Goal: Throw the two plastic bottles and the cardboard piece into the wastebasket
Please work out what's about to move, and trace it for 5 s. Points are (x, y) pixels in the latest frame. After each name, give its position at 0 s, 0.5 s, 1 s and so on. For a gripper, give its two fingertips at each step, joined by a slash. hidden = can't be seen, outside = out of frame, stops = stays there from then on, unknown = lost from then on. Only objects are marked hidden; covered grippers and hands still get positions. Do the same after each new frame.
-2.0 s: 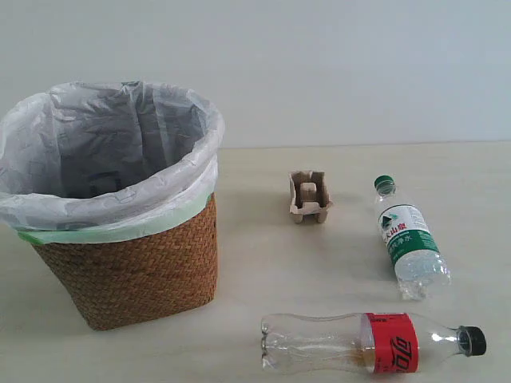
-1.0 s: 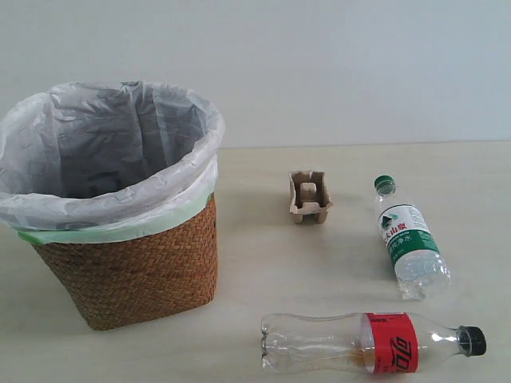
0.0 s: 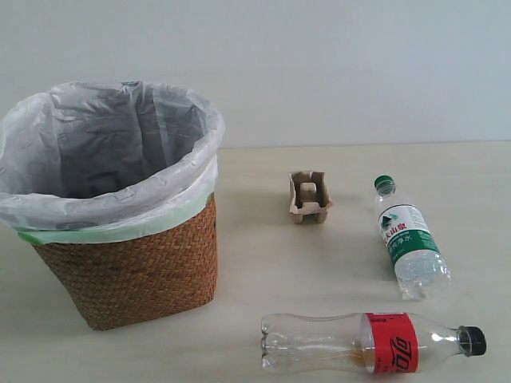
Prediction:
green-label water bottle: (410, 239) (410, 239) (410, 239) (410, 239) (410, 239) (448, 174) (489, 75) (396, 91) (200, 150) (123, 176) (123, 179)
robot's right gripper: outside (464, 108)/outside (395, 218)/(475, 215) (377, 244)/(445, 235) (379, 242)/(429, 235) (390, 223)/(428, 217) outside (252, 13)/(295, 41) outside/(217, 30) (239, 102)/(318, 107) (305, 236)/(361, 188)

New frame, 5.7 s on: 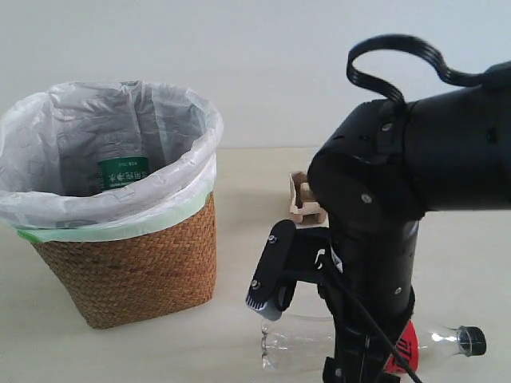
green-label water bottle: (125, 183) (125, 183) (125, 183) (125, 183) (125, 183) (125, 183) (132, 180) (147, 175) (134, 178) stops
red-label cola bottle: (370, 343) hidden hidden hidden hidden hidden (126, 84) (69, 184) (85, 180) stops
robot's right gripper: outside/(377, 302) outside/(343, 302) (352, 348)/(357, 308) (449, 47)/(490, 9) outside outside outside (216, 13)/(315, 21) (296, 142)/(375, 144) (273, 178)/(335, 176) (285, 202)/(341, 198)

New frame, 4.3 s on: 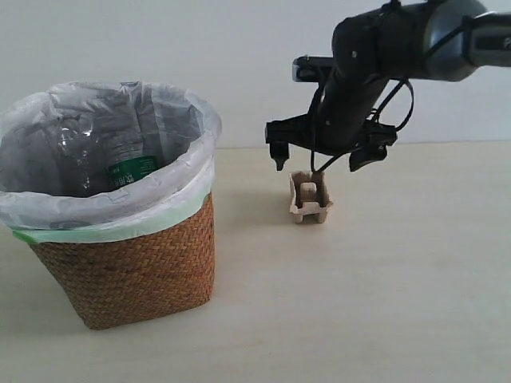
brown cardboard piece: (309, 197) (313, 198) (325, 186) (384, 117) (471, 6) hidden hidden hidden hidden hidden hidden
robot's right gripper: (281, 166)/(348, 167) (281, 189)/(339, 188) (305, 201)/(322, 199) (366, 119)/(389, 114) outside outside/(191, 20) (221, 56)/(230, 59) (305, 16)/(305, 16) (418, 0)/(419, 0) outside outside

